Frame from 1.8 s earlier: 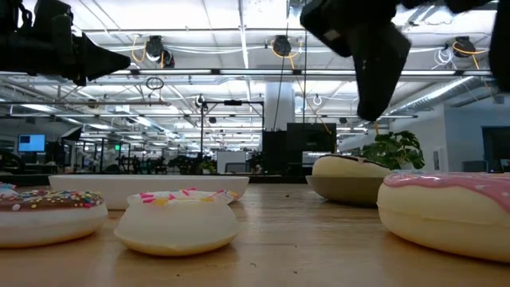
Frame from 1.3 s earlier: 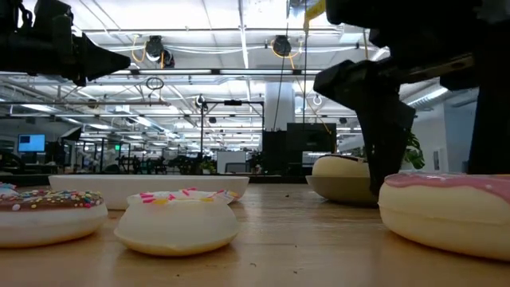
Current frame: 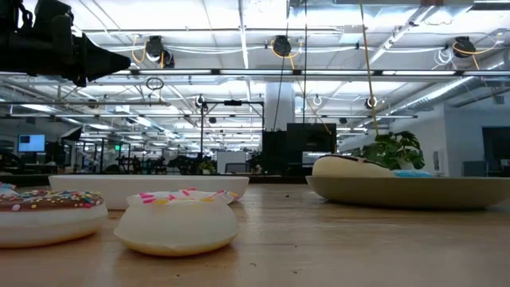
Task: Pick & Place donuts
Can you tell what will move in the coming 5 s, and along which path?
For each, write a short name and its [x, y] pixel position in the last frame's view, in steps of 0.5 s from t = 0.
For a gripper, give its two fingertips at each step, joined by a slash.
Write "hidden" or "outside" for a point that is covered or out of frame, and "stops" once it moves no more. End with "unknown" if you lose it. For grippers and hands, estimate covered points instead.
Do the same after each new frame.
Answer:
olive plate: [410, 191] [410, 191] [410, 191] [414, 192] [418, 192] stops
robot's left gripper: [133, 63]/[134, 61] [133, 63]/[134, 61] [133, 63]/[134, 61] [133, 63]/[134, 61] [133, 63]/[134, 61] [133, 63]/[134, 61] [133, 64]/[134, 62] [133, 64]/[134, 62] [134, 66]/[134, 64] [134, 67]/[134, 66] [125, 82]/[127, 82]
robot's right gripper: outside [421, 108]/[420, 109] [442, 169]/[441, 169] [441, 179]/[438, 179] [447, 173]/[431, 176] [451, 156]/[433, 162] [436, 130]/[417, 138] [400, 48]/[387, 61] outside [405, 29]/[404, 29] [405, 50]/[405, 50]

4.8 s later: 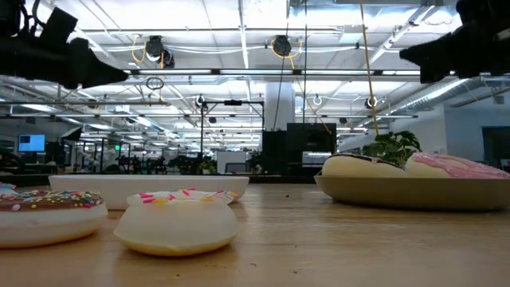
robot's left gripper: [130, 77]/[131, 77] [129, 78]/[130, 76] outside outside outside outside outside outside outside outside outside
robot's right gripper: [404, 44]/[404, 44] [431, 35]/[431, 35] [421, 29]/[421, 29] [407, 41]/[407, 41] [407, 44]/[407, 44] [406, 46]/[406, 46] [406, 42]/[406, 42] [406, 44]/[406, 44] [406, 45]/[406, 45] [406, 46]/[406, 46] [405, 51]/[405, 51]

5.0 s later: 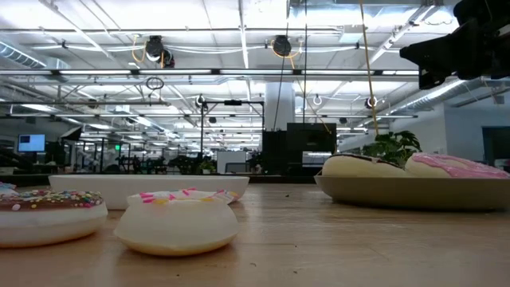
red frosted donut: hidden hidden [181, 68] [182, 158] [173, 177] [174, 179] stops
robot's left gripper: outside [169, 24]/[168, 23] [183, 73]/[183, 73] [180, 171]/[180, 171] [174, 183]/[171, 184] [180, 153]/[175, 152] [132, 47]/[121, 34] [16, 11]/[11, 9] outside outside outside

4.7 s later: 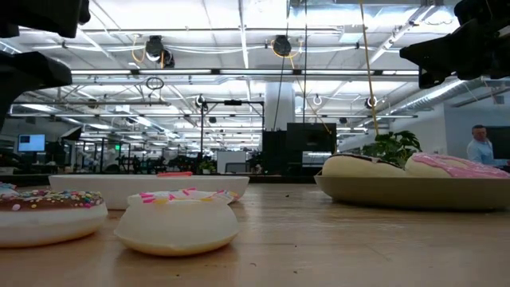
blue frosted donut: [2, 199] [2, 199] [2, 200] [2, 201] hidden hidden [100, 48] [104, 113] [111, 180] [124, 152] [123, 148]
robot's left gripper: outside outside outside outside outside outside [93, 30]/[90, 29] [108, 172]/[105, 174] [110, 194]/[98, 199] [134, 150]/[112, 153] [114, 156]/[105, 156]

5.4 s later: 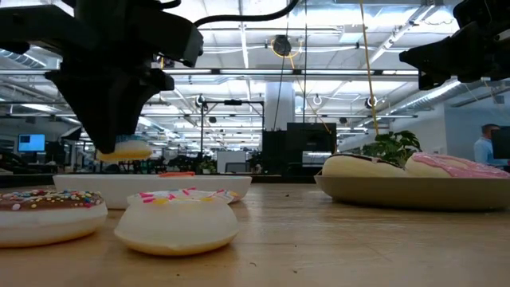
blue frosted donut: [124, 149] [121, 185] stops
robot's left gripper: [120, 155]/[104, 157] [137, 155]/[109, 157] [116, 138]/[99, 139] [118, 23]/[116, 22] outside outside [110, 21]/[104, 17] [128, 27]/[125, 25] [149, 32]/[147, 29] [118, 42]/[110, 36] [41, 141]/outside

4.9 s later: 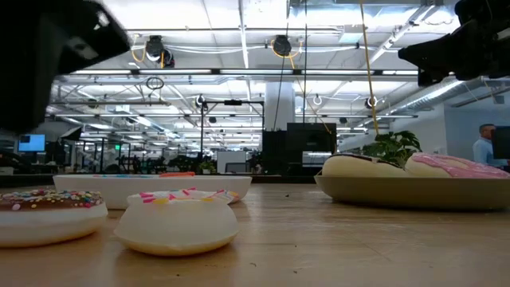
chocolate donut with sprinkles: [40, 218] [40, 218] [40, 218] [40, 222] [43, 222] [27, 121] hidden [124, 31] [128, 107] [132, 167] [134, 167]
robot's left gripper: [36, 130]/outside [49, 164]/outside [52, 162]/outside [41, 240]/outside [47, 240]/[0, 255] [7, 119]/[2, 118] outside [130, 39]/[128, 39] [131, 160]/[130, 161] [141, 171]/[128, 176] [142, 171]/[130, 175]

